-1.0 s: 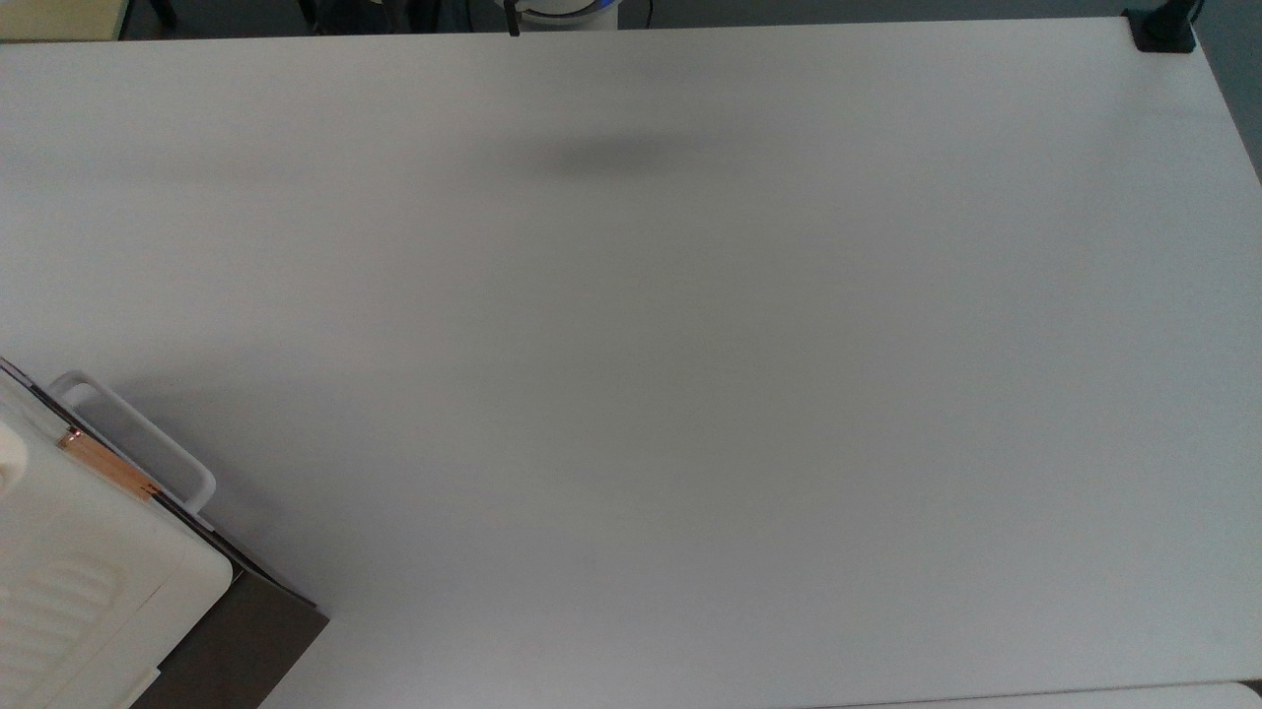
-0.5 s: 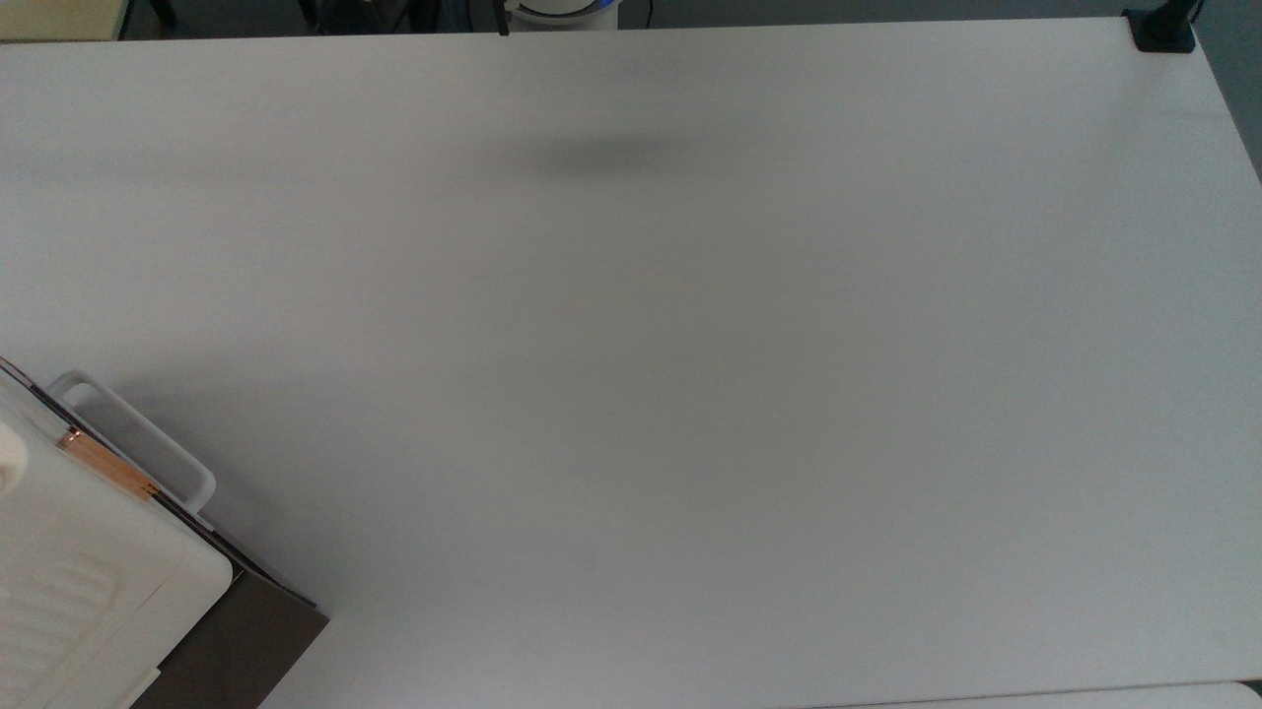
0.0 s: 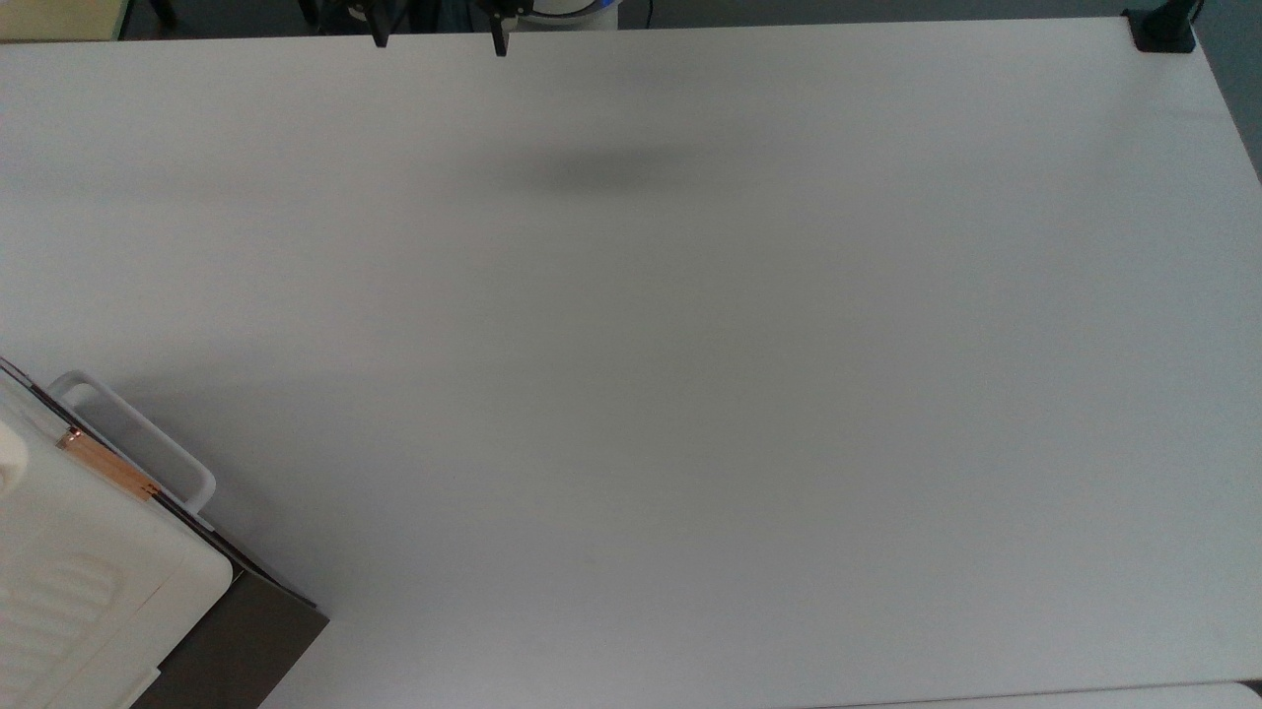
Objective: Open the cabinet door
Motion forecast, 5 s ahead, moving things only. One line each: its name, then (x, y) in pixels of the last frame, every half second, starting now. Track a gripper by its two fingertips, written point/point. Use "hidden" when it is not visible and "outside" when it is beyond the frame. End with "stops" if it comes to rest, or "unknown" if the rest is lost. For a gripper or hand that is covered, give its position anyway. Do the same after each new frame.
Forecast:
cream cabinet door with copper handle: (69, 443) (69, 443) (69, 443) (69, 443) (69, 445) (67, 451) (72, 447) (95, 397) (119, 274) (122, 202) (122, 190)
gripper: (388, 47)/(496, 52) (316, 161)/(433, 177) (191, 308)/(299, 349) (97, 381)/(197, 434) (41, 431)/(130, 496) (64, 460)/(121, 500) (71, 471)/(93, 487) (144, 397)/(168, 410) (222, 232)/(250, 239) (264, 134)/(370, 145) (305, 12)/(413, 23)

